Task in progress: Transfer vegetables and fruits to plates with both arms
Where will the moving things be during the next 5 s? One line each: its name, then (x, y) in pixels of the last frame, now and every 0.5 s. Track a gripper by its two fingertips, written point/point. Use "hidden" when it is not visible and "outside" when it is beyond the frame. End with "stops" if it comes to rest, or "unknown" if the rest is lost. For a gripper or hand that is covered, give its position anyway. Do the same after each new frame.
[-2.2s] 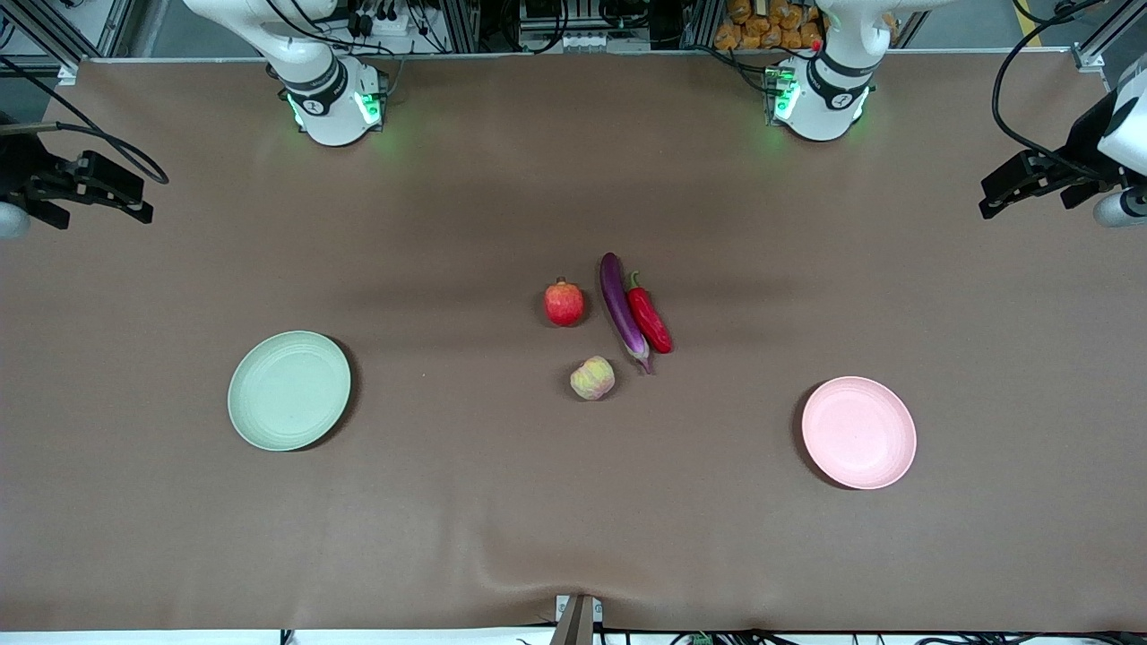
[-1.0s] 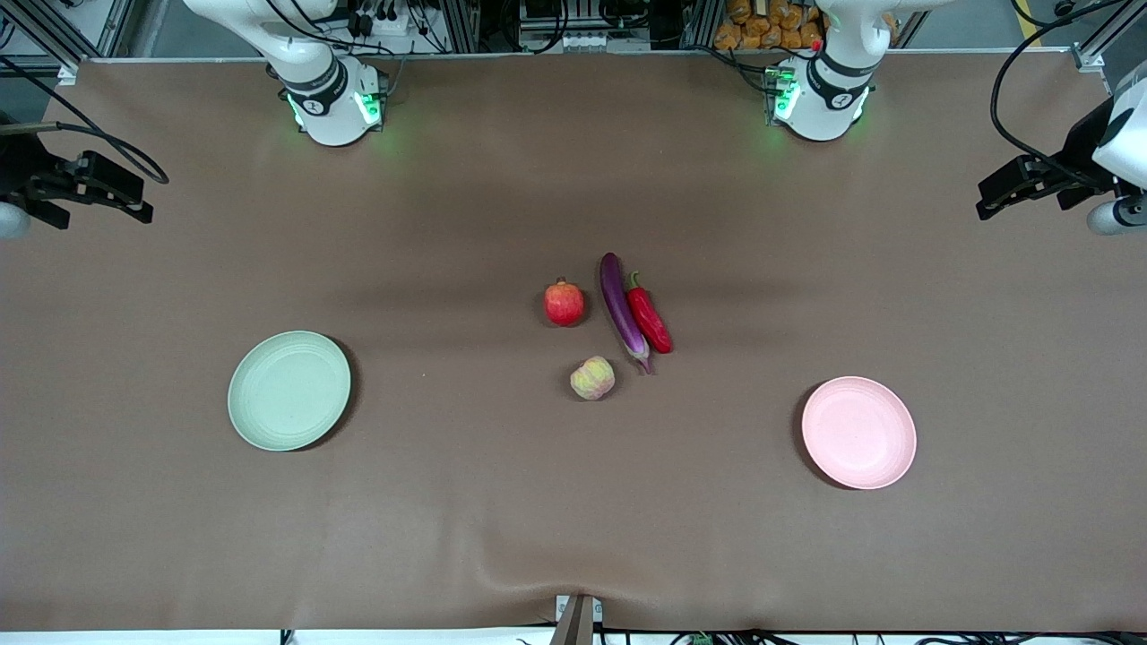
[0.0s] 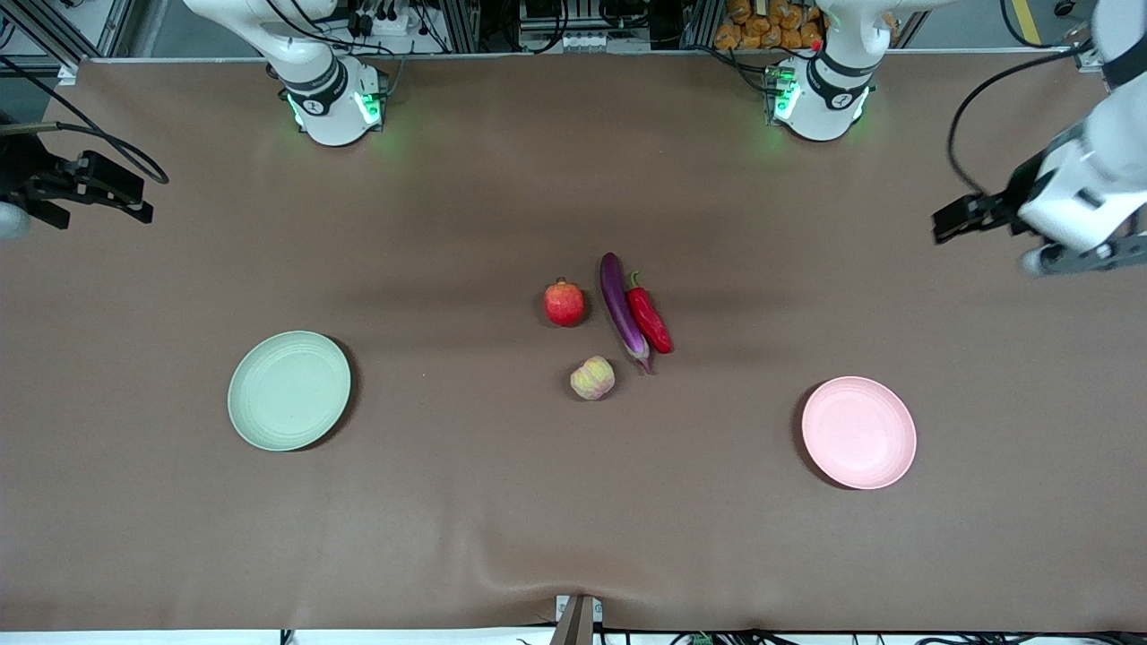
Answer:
red chili pepper: (649, 317) (649, 317) (649, 317) (649, 317) (647, 317) (645, 317) (643, 317) (639, 318) (650, 320) (732, 336) (861, 375)
robot's left gripper: (938, 239)/(1007, 230) (828, 294)/(884, 283) (737, 311)/(785, 297) (681, 320)/(722, 304) (661, 320)/(688, 307) (649, 324)/(673, 312) (643, 326)/(667, 313) (631, 334)/(654, 321) (635, 334)/(646, 328) (721, 354)/(732, 347) (874, 399)/(885, 394)
robot's right gripper: (72, 221)/(149, 215) (72, 221)/(149, 215) (72, 221)/(149, 215) (72, 221)/(149, 215) (72, 221)/(149, 215) (75, 222)/(152, 216) (76, 222)/(152, 216) (76, 222)/(152, 216) (75, 222)/(151, 216) (82, 236)/(156, 230) (137, 306)/(201, 299)

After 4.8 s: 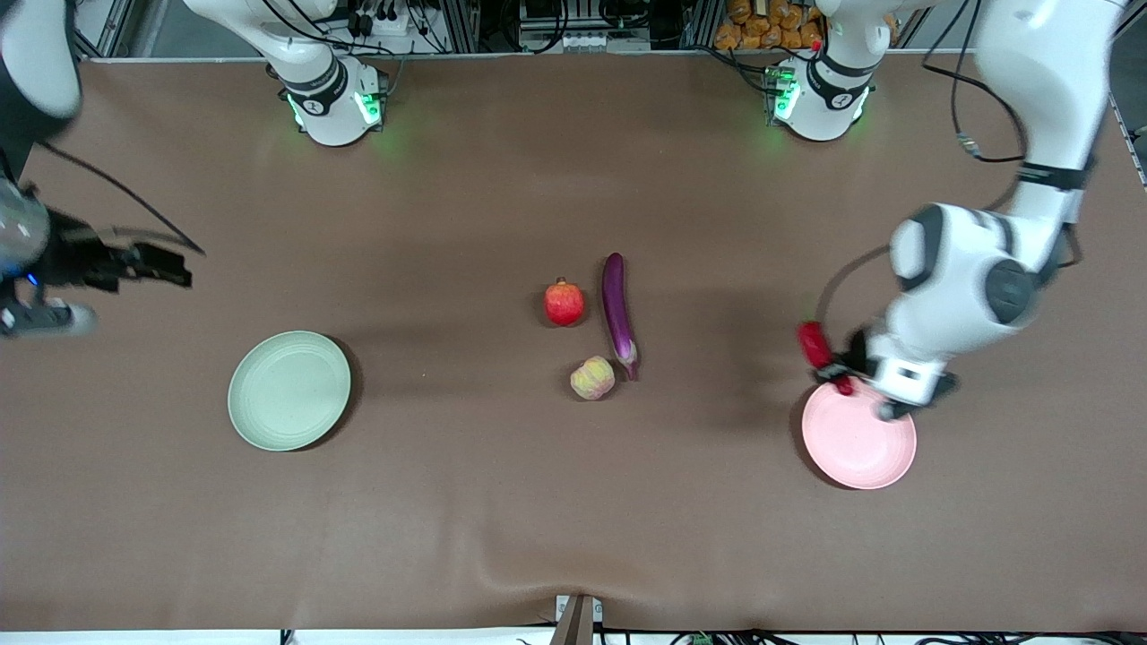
red chili pepper: (824, 357) (905, 398) (899, 414) (881, 424) stops
purple eggplant: (618, 314) (623, 314) (622, 314) (622, 314) (622, 314) (622, 314) (622, 314) (622, 314) (624, 316) (636, 323) (761, 357)
pale yellow-pink peach: (593, 378) (593, 378) (593, 378) (593, 378) (593, 378) (594, 377) (589, 379) (562, 388) (428, 411) (297, 398) (272, 374)
robot's left gripper: (821, 380)/(833, 374) (896, 421)/(906, 415) (891, 436)/(903, 428) (873, 431)/(908, 413) (812, 374)/(854, 353) (739, 340)/(781, 314) (665, 325)/(703, 301) (612, 299)/(648, 282) (611, 313)/(643, 300) (623, 330)/(638, 323) (744, 363)/(760, 355)
robot's right gripper: (122, 287)/(189, 282) (186, 342)/(250, 329) (315, 398)/(371, 402) (467, 402)/(506, 433) (549, 392)/(581, 426) (561, 375)/(589, 412) (578, 371)/(600, 401) (549, 384)/(566, 408) (410, 414)/(431, 435) (276, 406)/(304, 415) (246, 380)/(273, 384)

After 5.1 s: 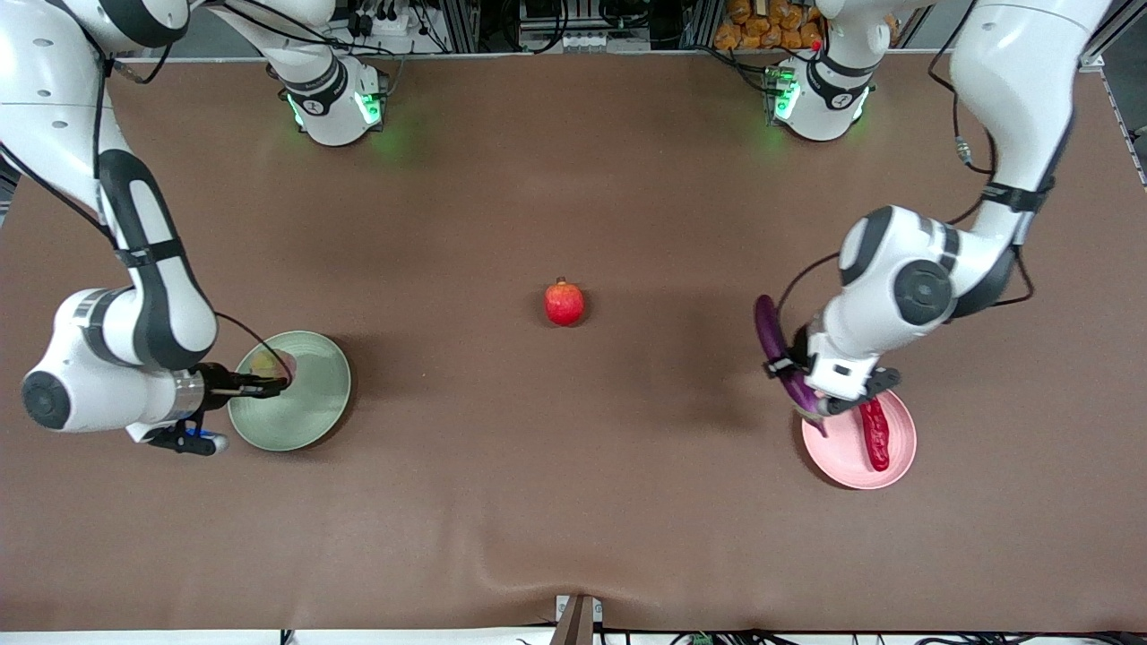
purple eggplant: (785, 364) (845, 385) (868, 411) (853, 418) stops
red pomegranate: (565, 303) (565, 303) (565, 303) (565, 303) (565, 303) (564, 305) (556, 314) (459, 352) (333, 398) (309, 405) (305, 403)
robot's left gripper: (768, 370)/(784, 362) (839, 383)/(855, 379) (855, 415)/(870, 411) (841, 425)/(861, 419) (851, 444)/(891, 432) (954, 430)/(1011, 418) (1004, 305)/(1081, 290) (980, 236)/(1055, 221) (983, 225)/(1058, 210) stops
robot's right gripper: (255, 377)/(281, 381) (258, 373)/(296, 378) (318, 377)/(361, 391) (448, 349)/(494, 367) (531, 317)/(577, 326) (537, 298)/(582, 308) (544, 305)/(580, 311) (462, 349)/(501, 358) (307, 402)/(348, 404) (294, 406)/(332, 407) (273, 411)/(320, 409)

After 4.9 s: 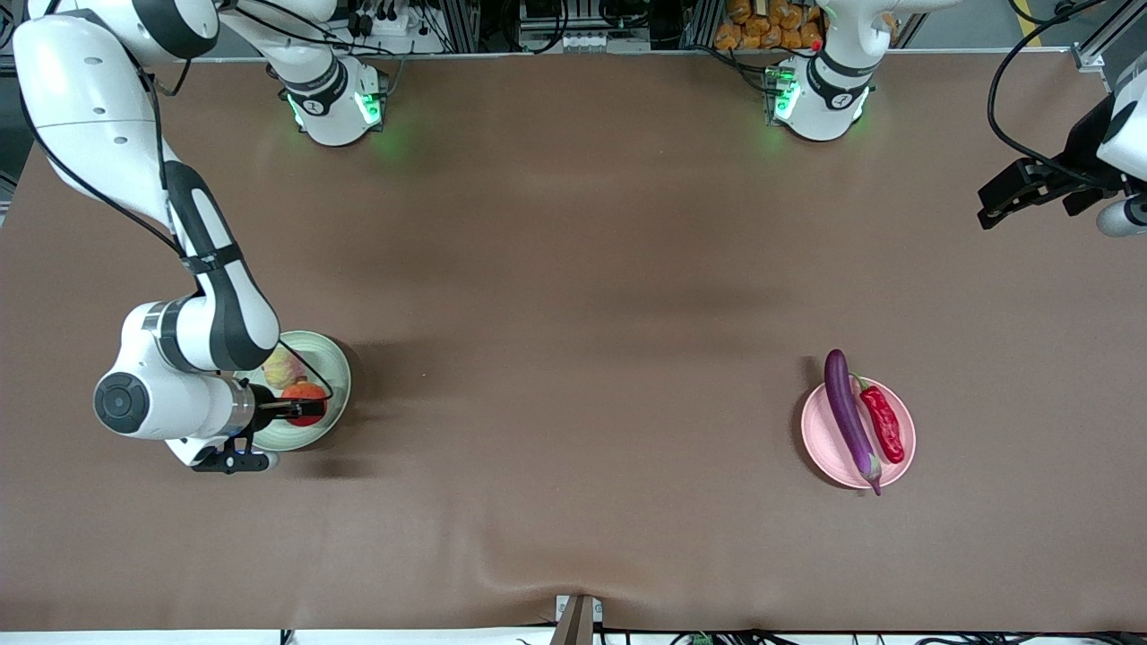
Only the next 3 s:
robot's left gripper: (985, 223)/(1062, 210) (986, 225)/(1064, 213) (987, 224)/(1065, 212) (989, 223)/(1067, 211) (989, 215)/(1068, 203) (991, 208)/(1070, 196) (1001, 204)/(1081, 191)
robot's right gripper: (274, 409)/(319, 407) (236, 432)/(288, 430) (149, 393)/(212, 389) (101, 280)/(180, 274) (79, 252)/(155, 247) (89, 238)/(164, 234) (74, 226)/(152, 220)

